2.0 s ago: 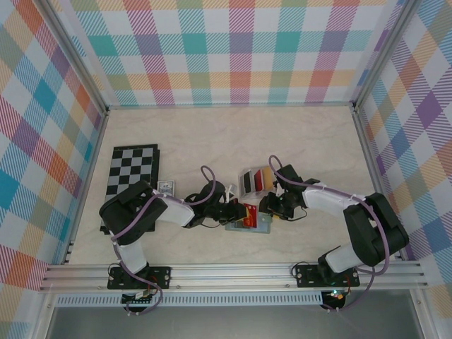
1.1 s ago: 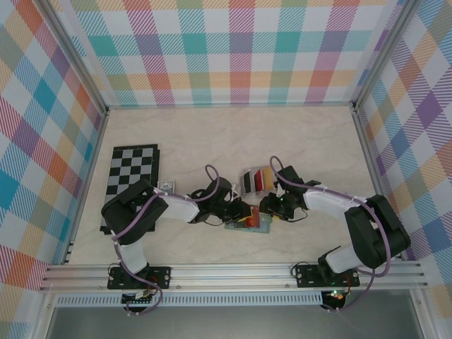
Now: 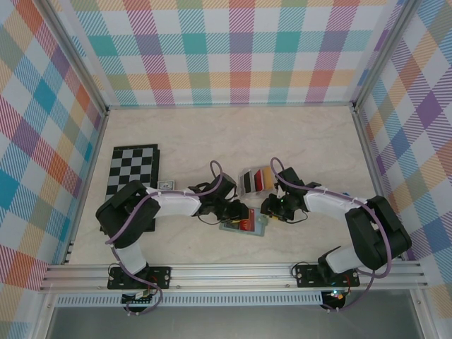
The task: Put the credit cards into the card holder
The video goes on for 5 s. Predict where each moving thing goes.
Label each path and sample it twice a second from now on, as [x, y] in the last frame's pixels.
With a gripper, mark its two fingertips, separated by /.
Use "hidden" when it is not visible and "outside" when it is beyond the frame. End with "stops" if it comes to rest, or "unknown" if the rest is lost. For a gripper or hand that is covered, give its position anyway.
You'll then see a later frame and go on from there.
teal card holder: [243, 221] [240, 222] [237, 223] [237, 223] [236, 222] [233, 223] [235, 223] [236, 222] [238, 222] [236, 221] [234, 221]
red credit card: [247, 220] [245, 220] [242, 221] [243, 222] [244, 222] [238, 224] [241, 223] [244, 223] [247, 222] [245, 222] [242, 222]
robot's left gripper: [243, 220]/[248, 218] [236, 219]/[243, 218] [238, 216]/[248, 215] [241, 217]/[252, 217] [243, 217]/[254, 217] [234, 218]/[247, 217] [237, 218]/[248, 215] [237, 216]/[248, 212] [241, 215]/[250, 212] [235, 215]/[251, 210] [234, 216]/[248, 212]
robot's right gripper: [262, 213]/[269, 216] [261, 213]/[266, 216] [257, 214]/[262, 216] [257, 214]/[261, 216] [257, 214]/[260, 216] [257, 214]/[260, 216] [254, 217]/[257, 219] [259, 211]/[262, 213] [259, 213]/[260, 214] [263, 219]/[265, 220] [260, 219]/[262, 220]

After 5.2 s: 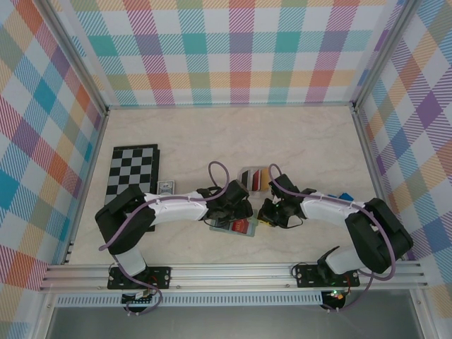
robot's left gripper: [234, 217]/[248, 213] [238, 219]/[248, 216] [233, 208]/[249, 203] [210, 209]/[220, 205] [212, 215]/[220, 212] [213, 215]/[219, 212] [213, 215]/[219, 212] [212, 215]/[219, 213] [212, 215]/[219, 213] [212, 215]/[219, 213] [211, 212]/[223, 208]
robot's right gripper: [259, 220]/[261, 221] [257, 219]/[258, 220] [260, 211]/[264, 212] [239, 219]/[240, 219] [257, 222]/[259, 222] [239, 218]/[241, 218] [255, 222]/[258, 222] [244, 216]/[256, 215] [255, 223]/[265, 222] [269, 225]/[276, 225] [265, 208]/[275, 209]

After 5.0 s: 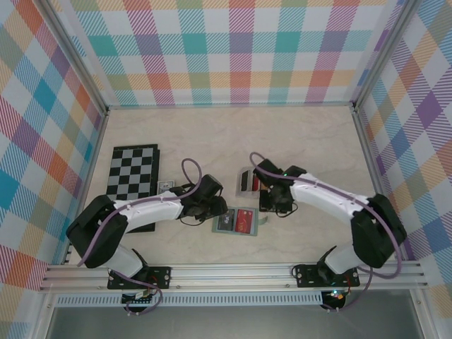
robot's left gripper: [211, 212]/[223, 209] [225, 183]/[238, 178] [233, 183]/[241, 180] stops
robot's right gripper: [265, 209]/[275, 210] [269, 175]/[280, 176] [265, 175]/[275, 176] [265, 177]/[275, 178] [265, 178]/[274, 178] [268, 175]/[276, 176] [269, 175]/[272, 175] [270, 174]/[272, 174] [271, 174]/[274, 174] [271, 173]/[273, 173] [268, 169]/[268, 169]

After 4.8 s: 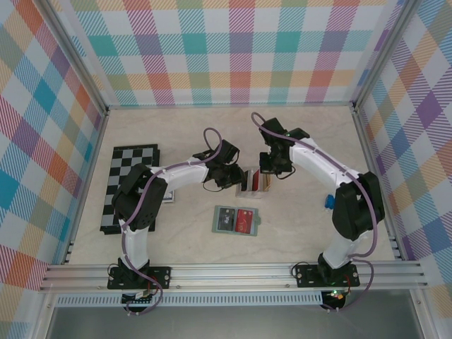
red credit card: [244, 221] [244, 221] [244, 221] [244, 221] [243, 221] [242, 220] [239, 220] [235, 219] [230, 219] [224, 220] [223, 220]
gold credit card with black stripe: [268, 175] [265, 175] [259, 189] [252, 217] [253, 217] [255, 217] [251, 216] [243, 214] [236, 213] stops
robot's left gripper: [236, 182]/[241, 180] [232, 185]/[239, 182] [213, 192]/[225, 187] [207, 210]/[218, 206] [210, 215]/[219, 211] [210, 215]/[218, 212] [210, 215]/[217, 213] [210, 215]/[217, 213] [206, 216]/[213, 213] [201, 217]/[207, 214] [202, 215]/[205, 214]
robot's right gripper: [269, 171]/[270, 171] [266, 163]/[266, 163] [257, 199]/[257, 199] [257, 214]/[257, 214] [258, 214]/[258, 214] [260, 214]/[260, 214] [254, 214]/[254, 214] [247, 210]/[247, 210] [235, 211]/[235, 211] stops

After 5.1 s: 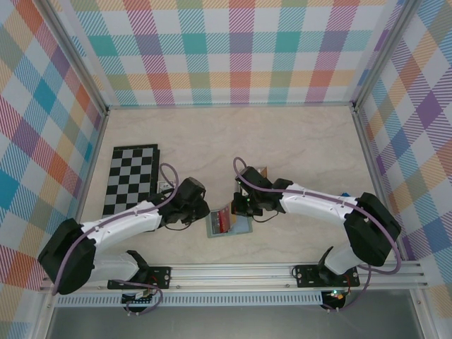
red credit card: [223, 220] [225, 220] [227, 219] [228, 220] [229, 219] [234, 217] [237, 217] [230, 218] [227, 220] stops
gold credit card with black stripe: [232, 214] [232, 214] [234, 214] [237, 213] [238, 213] [240, 213] [242, 213] [236, 214] [232, 213] [239, 216] [236, 216]
robot's left gripper: [203, 212]/[206, 211] [213, 221]/[214, 221] [221, 221]/[222, 220] [222, 219]/[224, 218] [222, 221]/[223, 221] [230, 220]/[231, 220] [233, 218]/[234, 218] [223, 214]/[225, 213] [195, 217]/[206, 212] [210, 221]/[218, 218] [211, 221]/[218, 218]
robot's right gripper: [233, 211]/[233, 211] [233, 211]/[233, 211] [235, 212]/[235, 212] [239, 210]/[239, 210] [240, 210]/[240, 210] [241, 212]/[241, 212] [243, 210]/[243, 210] [239, 211]/[239, 211] [235, 210]/[235, 210] [241, 213]/[241, 213] [239, 213]/[239, 213]

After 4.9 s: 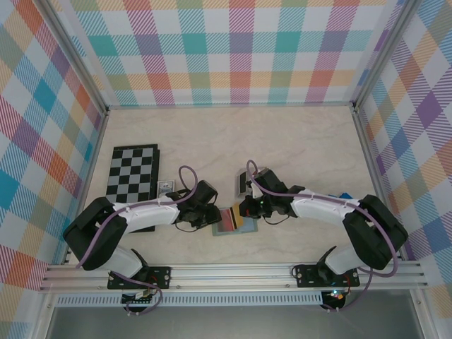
gold credit card with black stripe: [237, 216] [233, 217] [227, 219] stops
robot's left gripper: [211, 221]/[217, 219] [212, 220]/[218, 218] [212, 220]/[218, 218] [208, 218]/[215, 215] [210, 219]/[216, 217] [209, 218]/[215, 215] [201, 209]/[210, 206] [200, 200]/[213, 195] [203, 214]/[217, 204] [211, 215]/[223, 206] [219, 210]/[227, 204]
robot's right gripper: [239, 213]/[239, 213] [237, 215]/[237, 215] [230, 217]/[231, 218] [235, 218]/[240, 219] [231, 222]/[233, 222] [232, 217]/[235, 218] [253, 190]/[263, 190] [264, 178]/[276, 179] [246, 209]/[262, 209] [246, 217]/[261, 217] [252, 217]/[256, 217]

